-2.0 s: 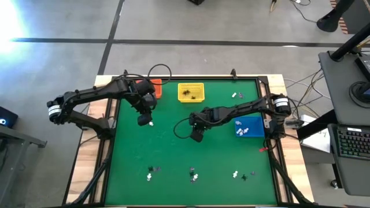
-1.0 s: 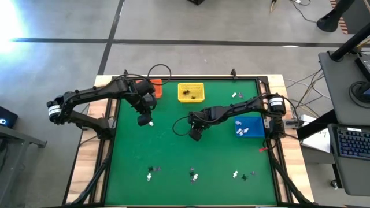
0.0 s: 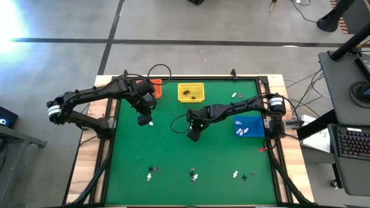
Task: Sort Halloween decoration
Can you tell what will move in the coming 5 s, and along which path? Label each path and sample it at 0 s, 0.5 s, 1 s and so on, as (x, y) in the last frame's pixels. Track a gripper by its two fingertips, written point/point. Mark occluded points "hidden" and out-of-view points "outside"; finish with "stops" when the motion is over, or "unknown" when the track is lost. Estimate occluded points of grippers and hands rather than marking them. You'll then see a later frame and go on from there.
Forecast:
robot's left gripper: (151, 114)/(152, 119) (150, 114)/(151, 120) (150, 114)/(151, 120) (150, 114)/(150, 120) (150, 114)/(150, 120) (149, 114)/(150, 120) (144, 117)/(147, 122) (150, 137)/(152, 143) (153, 156)/(155, 162) (159, 166)/(161, 172) (159, 167)/(161, 173)
robot's right gripper: (193, 130)/(194, 129) (203, 129)/(203, 129) (221, 128)/(221, 128) (237, 128)/(237, 127) (242, 127)/(243, 127) (242, 128)/(246, 126) (236, 120)/(240, 118) (234, 114)/(238, 111) (233, 107)/(237, 104) stops

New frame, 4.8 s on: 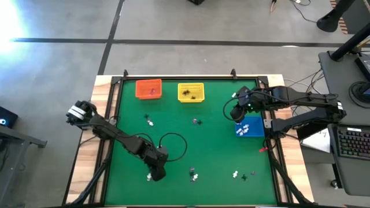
robot's left gripper: (159, 167)/(162, 173) (157, 165)/(160, 171) (157, 165)/(160, 171) (157, 164)/(160, 169) (158, 165)/(159, 167) (159, 168)/(159, 168) (157, 151)/(157, 151) (155, 115)/(155, 115) (150, 94)/(150, 94) (151, 89)/(151, 89) (150, 89)/(152, 90)

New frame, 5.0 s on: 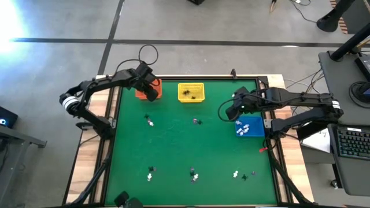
robot's left gripper: (150, 89)/(152, 90) (147, 87)/(149, 90) (144, 85)/(146, 88) (141, 87)/(143, 90) (138, 102)/(139, 105) (155, 103)/(155, 107) (174, 101)/(174, 105) (184, 102)/(184, 107) (189, 110)/(189, 114) (191, 114)/(190, 118) (194, 114)/(194, 118)
robot's right gripper: (232, 108)/(236, 106) (217, 113)/(221, 110) (207, 117)/(211, 114) (195, 116)/(200, 112) (194, 114)/(199, 110) (204, 114)/(209, 110) (206, 111)/(211, 107) (216, 109)/(222, 105) stops

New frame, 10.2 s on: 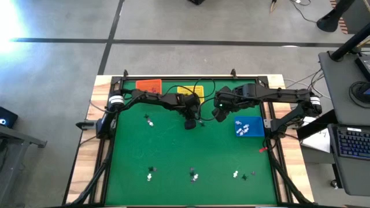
purple decoration: (196, 117) (196, 116) (191, 113) hidden hidden hidden hidden (156, 88) stops
robot's left gripper: (195, 117)/(195, 117) (195, 118)/(195, 118) (189, 115)/(189, 115) (175, 106)/(175, 106) (158, 95)/(158, 95) (149, 88)/(149, 88) (149, 88)/(150, 89) (148, 90)/(150, 92) (151, 96)/(152, 99) (145, 105)/(146, 107) (144, 107)/(145, 110)
robot's right gripper: (222, 109)/(227, 105) (222, 109)/(227, 105) (222, 109)/(227, 105) (222, 110)/(227, 106) (222, 111)/(227, 106) (221, 110)/(227, 107) (221, 110)/(227, 107) (219, 110)/(225, 106) (208, 108)/(214, 104) (204, 114)/(209, 109) (202, 121)/(207, 117)

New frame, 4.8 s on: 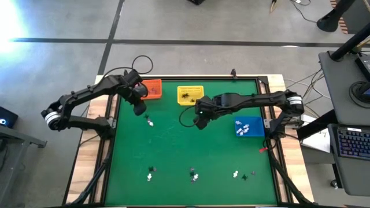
robot's left gripper: (144, 106)/(145, 108) (144, 108)/(145, 111) (146, 115)/(147, 118) (146, 120)/(147, 122) (147, 124)/(148, 127) (146, 131)/(148, 133) stops
robot's right gripper: (203, 118)/(208, 114) (202, 123)/(207, 119) (202, 130)/(207, 126) (200, 134)/(202, 128) (201, 148)/(201, 141) (198, 161)/(197, 154) (197, 165)/(197, 158) (195, 173)/(194, 166) (195, 173)/(193, 166) (196, 177)/(193, 170) (198, 181)/(196, 175)

